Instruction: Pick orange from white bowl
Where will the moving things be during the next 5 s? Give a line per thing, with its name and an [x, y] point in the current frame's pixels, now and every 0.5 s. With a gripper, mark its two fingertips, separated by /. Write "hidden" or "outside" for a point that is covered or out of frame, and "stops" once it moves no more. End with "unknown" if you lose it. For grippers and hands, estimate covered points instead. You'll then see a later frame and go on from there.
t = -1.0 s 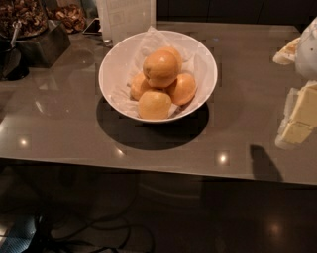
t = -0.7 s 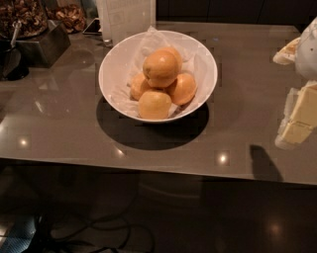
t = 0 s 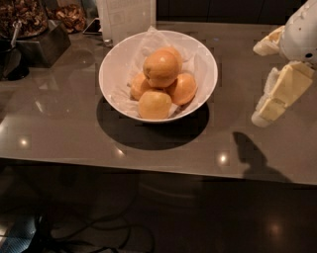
robot gripper: [255, 49]/[257, 122] [238, 39]/[241, 105] [228, 35]/[232, 97] [207, 33]/[216, 91] [186, 36]/[200, 87] [176, 38]/[190, 86] [168, 39]/[183, 86] [153, 45]/[171, 88] [141, 52]/[161, 91] [138, 56]/[154, 90] [137, 58]/[151, 88]

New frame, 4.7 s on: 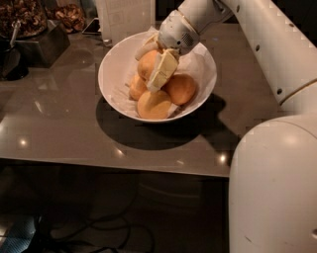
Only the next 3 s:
large orange: [156, 68] [155, 69] [155, 69] [154, 69] [153, 64] [153, 58] [155, 54]
robot gripper: [137, 57]/[152, 89] [137, 59]/[150, 88] [137, 61]/[149, 87] [136, 61]/[148, 86] [136, 54]/[146, 79] [136, 47]/[145, 71] [139, 42]/[146, 68]

